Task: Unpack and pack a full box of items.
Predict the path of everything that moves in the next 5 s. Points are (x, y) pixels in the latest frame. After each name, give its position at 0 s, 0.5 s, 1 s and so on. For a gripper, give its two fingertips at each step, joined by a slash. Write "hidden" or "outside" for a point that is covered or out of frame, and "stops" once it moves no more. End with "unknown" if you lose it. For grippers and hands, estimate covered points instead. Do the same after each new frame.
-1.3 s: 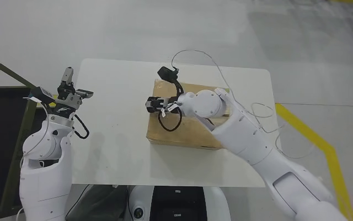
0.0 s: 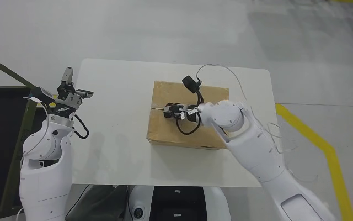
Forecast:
brown cardboard box: (189, 115) (189, 115) (189, 115) (190, 115) (190, 115) (197, 124) stops
robot's right gripper: (163, 109)/(163, 109) (176, 109)/(176, 109) (191, 107)/(191, 107) (198, 108)/(198, 109) (211, 108)/(211, 109) (222, 108)/(222, 108) (225, 108)/(225, 108) (224, 107)/(224, 108) (233, 107)/(233, 108) (231, 107)/(231, 108) (213, 102)/(213, 103)

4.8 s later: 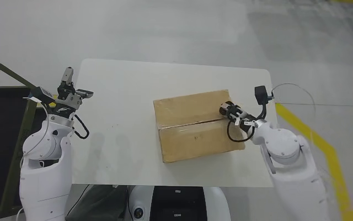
brown cardboard box: (198, 125) (198, 125) (198, 125) (198, 125) (198, 125) (198, 126) (197, 127) (189, 128) stops
robot's right gripper: (221, 103)/(221, 104) (206, 103)/(206, 103) (194, 107)/(194, 107) (210, 108)/(210, 108) (226, 111)/(226, 111) (235, 106)/(235, 106) (235, 107)/(235, 107) (227, 107)/(227, 108) (244, 94)/(244, 95) (264, 82)/(264, 82) (265, 69)/(268, 85)

